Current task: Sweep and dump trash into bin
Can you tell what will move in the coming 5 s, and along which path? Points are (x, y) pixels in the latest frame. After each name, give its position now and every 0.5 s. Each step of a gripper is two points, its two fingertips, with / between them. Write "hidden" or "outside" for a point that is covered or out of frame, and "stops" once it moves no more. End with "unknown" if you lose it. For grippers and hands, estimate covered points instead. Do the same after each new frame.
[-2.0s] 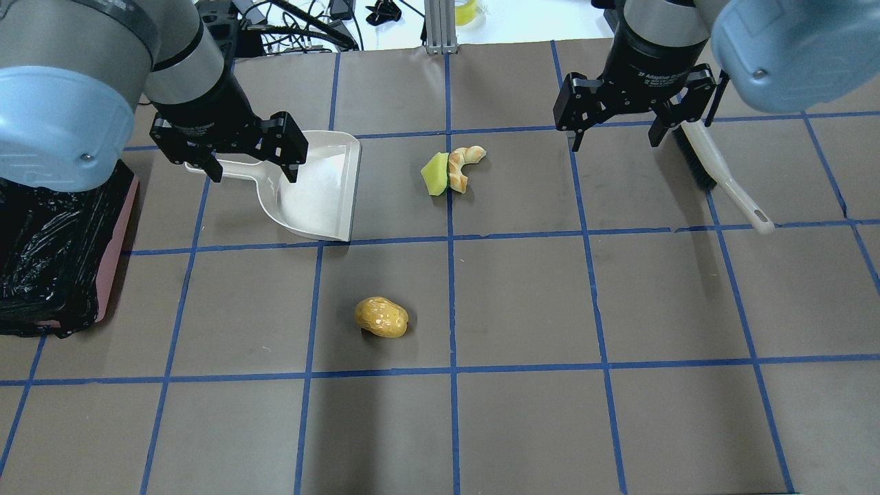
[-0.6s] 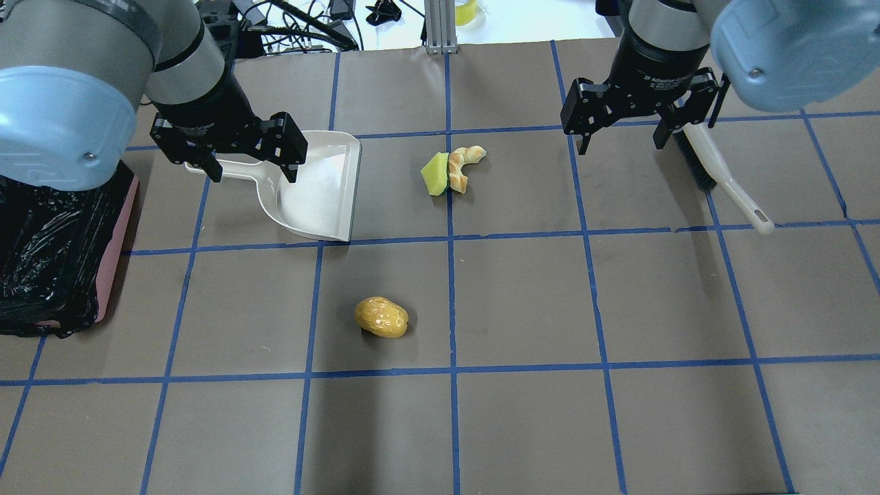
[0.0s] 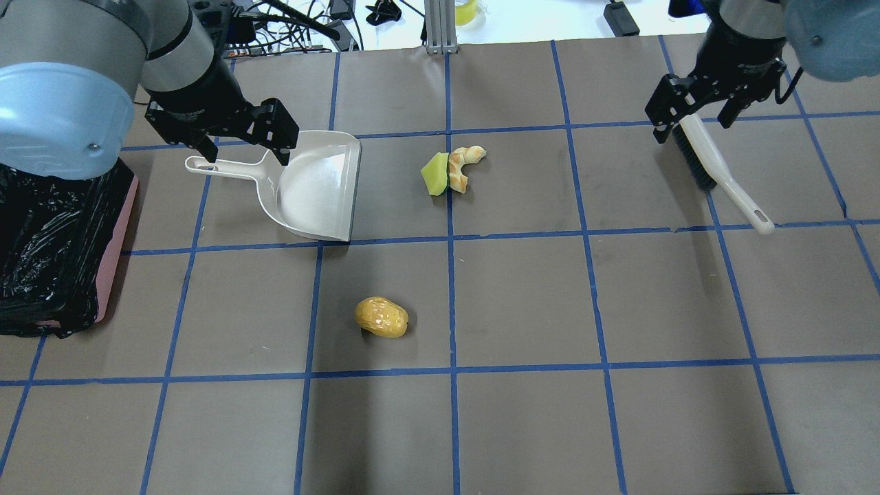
white hand brush with black bristles: (720, 172) (720, 172) (720, 172) (720, 172) (714, 155) (683, 139) (585, 152) (502, 172) (447, 187) (388, 188) (338, 182)
yellow-green sponge: (435, 173) (435, 173) (435, 173) (435, 173) (435, 173) (435, 173) (435, 173) (430, 173) (413, 174) (360, 180) (311, 202)
robot's left gripper: (219, 158)/(284, 160) (197, 140)/(252, 156) (193, 152)/(235, 176) (192, 142)/(222, 174) (195, 128)/(211, 167) (206, 124)/(216, 164) (233, 127)/(227, 168) (240, 136)/(232, 176) (243, 153)/(238, 191) (242, 163)/(238, 194) (242, 175)/(241, 188)
robot's right gripper: (658, 139)/(718, 126) (714, 170)/(760, 152) (719, 208)/(759, 193) (734, 216)/(755, 208) (740, 206)/(753, 202) (679, 180)/(694, 176) (563, 192)/(579, 191) (492, 221)/(507, 221) (444, 234)/(458, 234) (381, 235)/(395, 236) (318, 226)/(333, 229)

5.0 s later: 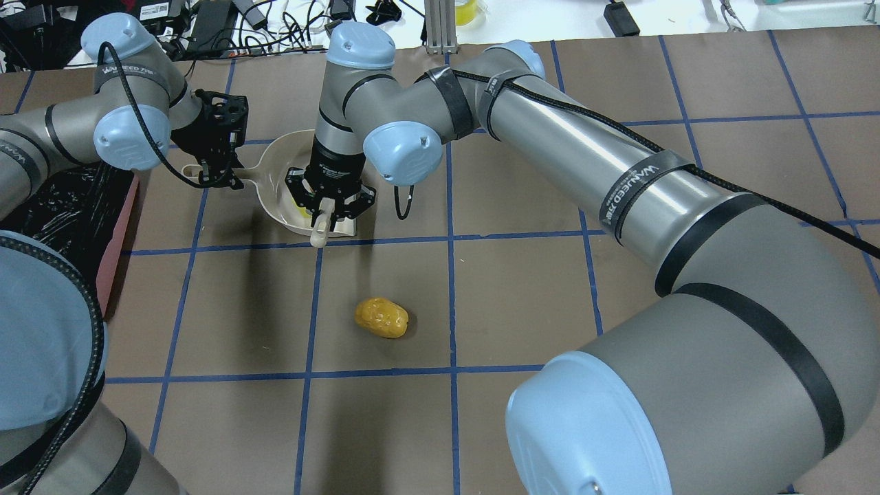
white dustpan: (289, 184) (286, 184) (268, 221) (261, 266) (268, 294) (271, 297) stops
white hand brush with black bristles: (334, 182) (354, 168) (411, 170) (432, 231) (409, 294) (396, 309) (382, 324) (375, 334) (369, 338) (338, 327) (330, 324)
yellow-green sponge: (308, 203) (309, 205) (292, 239) (285, 282) (293, 310) (295, 313) (297, 316) (300, 318) (297, 317) (284, 313) (270, 308)
small croissant: hidden (325, 176) (309, 208) (306, 253) (314, 279) (315, 283) (317, 286) (319, 287) (317, 287) (308, 286) (299, 280)
yellow-orange potato: (382, 318) (382, 318) (382, 318) (382, 318) (381, 318) hidden hidden hidden hidden hidden (301, 302)
robot's left gripper: (242, 175)/(241, 188) (241, 175)/(239, 189) (222, 212)/(219, 226) (210, 253)/(206, 268) (220, 277)/(216, 294) stops
robot's right gripper: (316, 225)/(330, 228) (341, 216)/(356, 218) (409, 221)/(425, 221) (440, 279)/(456, 279) (408, 336)/(425, 336) (397, 344)/(414, 345) (384, 358)/(401, 359) (371, 373)/(387, 375) (363, 379)/(379, 381) (321, 364)/(337, 368) (290, 354)/(306, 358)

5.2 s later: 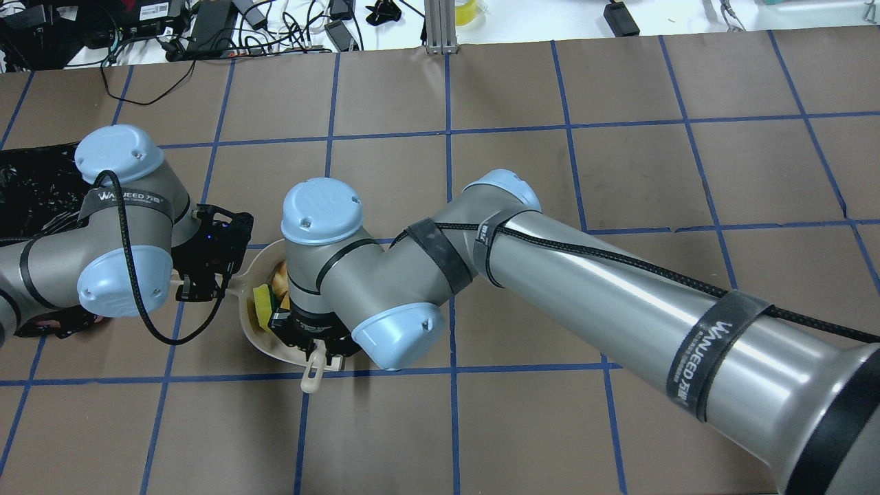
white dustpan: (276, 301) (276, 301) (281, 295) (254, 266) (177, 215) (77, 215) (16, 216) hidden hidden hidden hidden
white hand brush with black bristles: (327, 323) (389, 286) (464, 216) (502, 194) (530, 183) (585, 167) (640, 158) (696, 163) (712, 169) (709, 175) (711, 180)
yellow-green sponge: (265, 307) (267, 307) (273, 303) (250, 280) (172, 237) (67, 246) (4, 252) hidden (0, 256) (3, 270) (4, 275)
small croissant: (296, 278) (299, 274) (306, 267) (280, 243) (201, 192) (84, 191) (14, 190) hidden (14, 219) (27, 216) hidden
yellow-orange potato: (301, 302) (302, 302) (309, 296) (285, 269) (202, 217) (88, 216) (21, 216) hidden (72, 230) (74, 223) (76, 220)
robot's left gripper: (226, 280)/(221, 297) (225, 280)/(220, 297) (232, 277)/(228, 294) (206, 263)/(204, 280) (116, 225)/(115, 241) outside outside outside outside outside outside
robot's right gripper: (309, 356)/(326, 360) (376, 328)/(393, 330) (450, 259)/(468, 261) (493, 241)/(509, 242) (525, 227)/(542, 228) (581, 210)/(596, 209) (660, 198)/(676, 197) (713, 204)/(728, 203) (720, 210)/(735, 209) (719, 216)/(735, 214) (704, 203)/(755, 197)

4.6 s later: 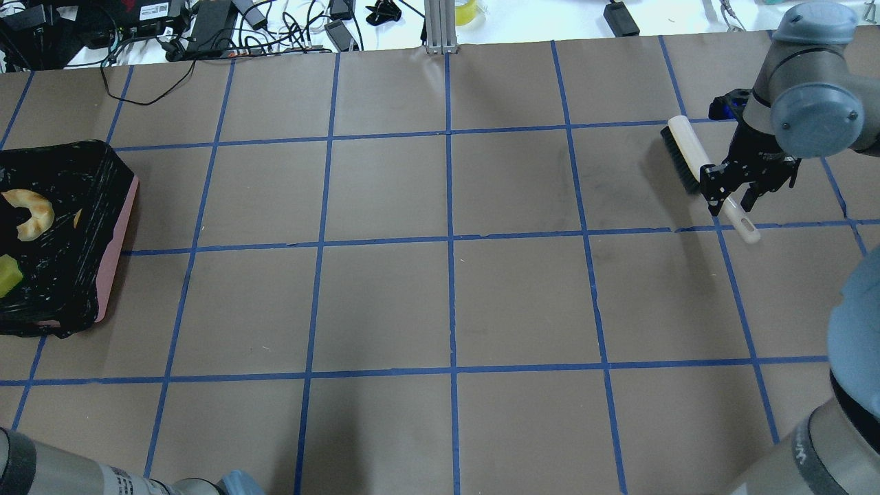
white dustpan: hidden hidden (29, 162) (107, 148) (174, 149) (216, 156) (259, 164) (272, 168) (286, 170) (290, 169) (293, 168)
white hand brush with black bristles: (708, 176) (711, 182) (714, 186) (714, 186) (714, 185) (719, 183) (724, 181) (720, 179) (718, 177) (713, 185) (707, 195)
robot's left gripper: outside outside outside (50, 138)/(47, 156) (123, 140)/(119, 157) (174, 144)/(169, 160) (212, 147)/(207, 162) (223, 150)/(218, 165) (240, 156)/(235, 170) (240, 153)/(238, 167) (248, 154)/(245, 168)
robot's right gripper: (718, 214)/(737, 211) (702, 199)/(754, 193) (700, 193)/(750, 185) (703, 203)/(747, 188) (713, 213)/(751, 196) (730, 229)/(765, 213) (743, 228)/(749, 226) (733, 227)/(738, 227) (727, 222)/(732, 222) (717, 239)/(722, 239) (709, 247)/(720, 246)

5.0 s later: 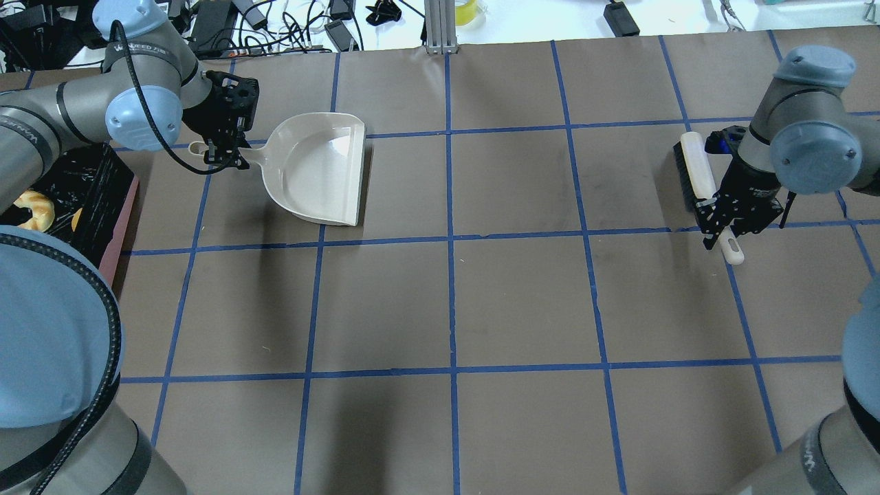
robot's left gripper: (249, 155)/(246, 169) (255, 160)/(253, 174) (258, 161)/(254, 182) (256, 151)/(251, 181) (256, 139)/(256, 173) (245, 134)/(272, 166) (199, 141)/(259, 156) (186, 155)/(256, 160) (185, 171)/(255, 174) (187, 176)/(257, 179) (185, 179)/(255, 182)
robot's right gripper: (708, 247)/(721, 247) (701, 246)/(726, 245) (693, 208)/(743, 210) (722, 170)/(785, 172) (686, 147)/(761, 150) (607, 129)/(683, 135) (603, 131)/(680, 133) stops

